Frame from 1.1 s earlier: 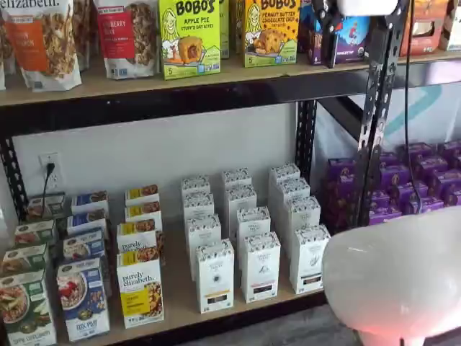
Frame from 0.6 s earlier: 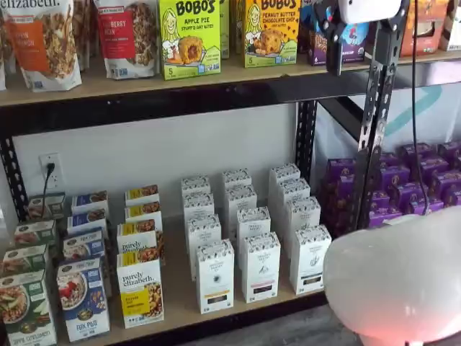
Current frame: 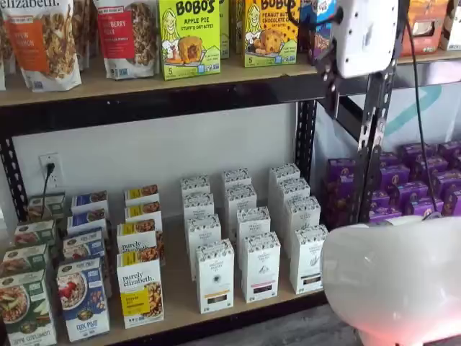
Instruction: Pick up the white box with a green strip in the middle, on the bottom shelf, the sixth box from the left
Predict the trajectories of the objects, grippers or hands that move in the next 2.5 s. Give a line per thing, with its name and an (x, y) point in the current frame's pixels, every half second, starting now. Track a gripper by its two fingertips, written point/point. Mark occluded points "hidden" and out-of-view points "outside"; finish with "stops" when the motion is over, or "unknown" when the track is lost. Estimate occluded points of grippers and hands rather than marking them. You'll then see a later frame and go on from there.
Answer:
gripper: (332, 112)/(372, 104) (320, 161)/(355, 152) (310, 200)/(343, 190) (306, 225)/(336, 216) (298, 235)/(327, 227) (290, 240)/(317, 232)

